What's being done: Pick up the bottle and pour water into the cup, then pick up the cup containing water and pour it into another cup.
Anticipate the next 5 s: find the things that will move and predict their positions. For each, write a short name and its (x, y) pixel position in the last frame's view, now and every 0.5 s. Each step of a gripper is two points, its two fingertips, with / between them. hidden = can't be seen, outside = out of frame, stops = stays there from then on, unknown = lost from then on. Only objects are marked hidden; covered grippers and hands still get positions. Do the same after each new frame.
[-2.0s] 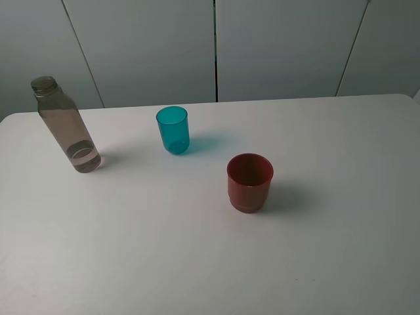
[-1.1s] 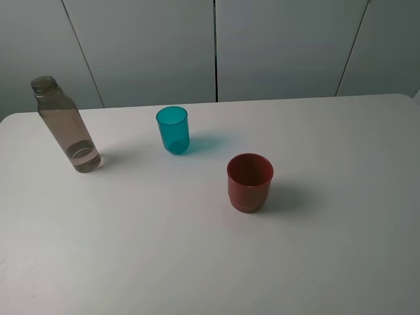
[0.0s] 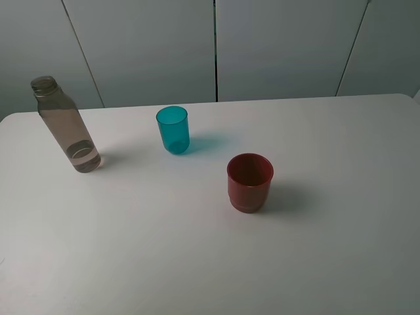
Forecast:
black robot gripper: outside outside outside (35, 111)/(1, 101) (52, 125)/(6, 113) (62, 135)/(17, 124) (68, 137)/(25, 127) (72, 135)/(30, 124) (76, 132)/(36, 122) (81, 130)/(42, 120) (83, 127)/(45, 117)

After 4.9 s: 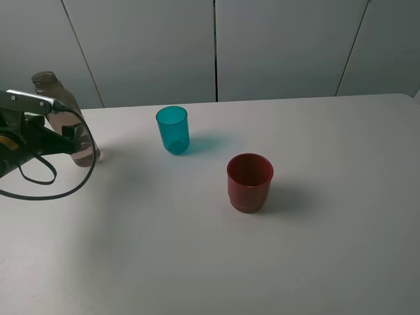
translucent brown bottle: (67, 120) (65, 118) (64, 117) (64, 116) (64, 116) (64, 116) (64, 116) (57, 105) (68, 94) (90, 94) (97, 101)
black robot gripper: (83, 128)/(45, 118) (83, 121)/(46, 113) (85, 118)/(48, 111) (88, 118)/(52, 109) (89, 118)/(54, 109) (87, 118)/(59, 111) (87, 118)/(59, 112) (80, 109)/(50, 101) (90, 102)/(61, 93) (110, 104)/(83, 91) (116, 112)/(90, 98)

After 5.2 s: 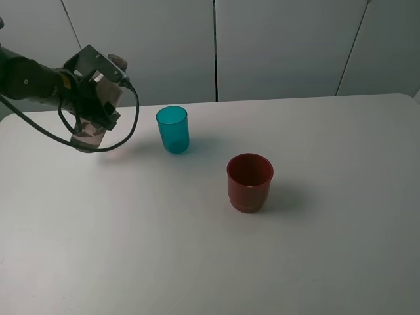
translucent brown bottle: (100, 105) (100, 105) (102, 100) (103, 94) (108, 94) (116, 94) (115, 97) (113, 96) (112, 91) (110, 87) (116, 88)
black robot gripper: (119, 116)/(93, 101) (118, 117)/(93, 101) (118, 114)/(94, 98) (118, 110)/(95, 93) (122, 111)/(102, 94) (128, 109)/(110, 92) (126, 112)/(110, 94) (123, 112)/(108, 93) (121, 108)/(108, 89) (119, 104)/(107, 85) (124, 107)/(114, 87)

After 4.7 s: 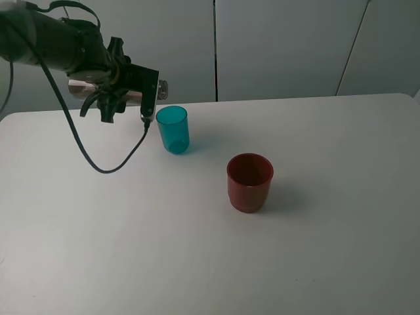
translucent brown bottle: (117, 89) (116, 88) (115, 87) (115, 86) (115, 85) (116, 84) (117, 83) (119, 82) (121, 83) (123, 82) (122, 78)
black robot gripper: (125, 107)/(114, 88) (123, 107)/(114, 87) (122, 106)/(114, 86) (121, 105)/(113, 85) (120, 104)/(113, 84) (120, 103)/(114, 83) (121, 102)/(115, 82) (123, 101)/(117, 81) (125, 102)/(119, 82) (127, 102)/(121, 82) (128, 98)/(120, 77)

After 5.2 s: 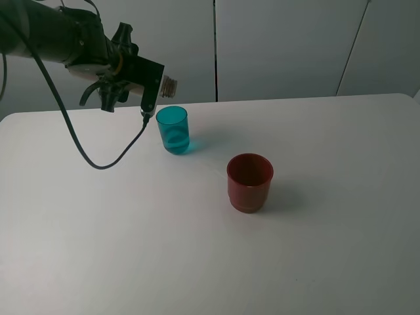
translucent brown bottle: (121, 76) (122, 70) (125, 62) (127, 43) (92, 38) (62, 56) (51, 75) (68, 96) (76, 108) (75, 114) (74, 116)
black robot gripper: (128, 96)/(119, 75) (134, 88)/(117, 69) (143, 73)/(119, 57) (146, 55)/(119, 38) (116, 49)/(81, 34) (90, 64)/(53, 53) (78, 81)/(43, 73) (91, 100)/(60, 93) (96, 110)/(68, 104) (99, 112)/(67, 105) (102, 112)/(65, 104)

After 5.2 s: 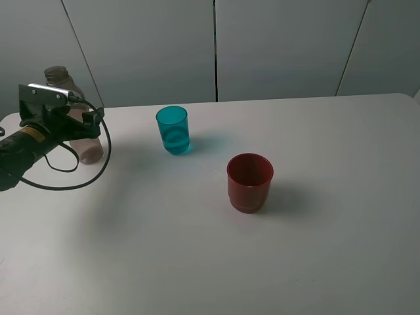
black robot gripper: (104, 112)/(66, 104) (96, 100)/(57, 92) (87, 87)/(45, 77) (74, 68)/(31, 56) (87, 49)/(42, 32) (131, 49)/(91, 29) (149, 92)/(116, 72) (158, 124)/(128, 105) (164, 135)/(135, 116) (172, 138)/(145, 120) (178, 136)/(151, 118)

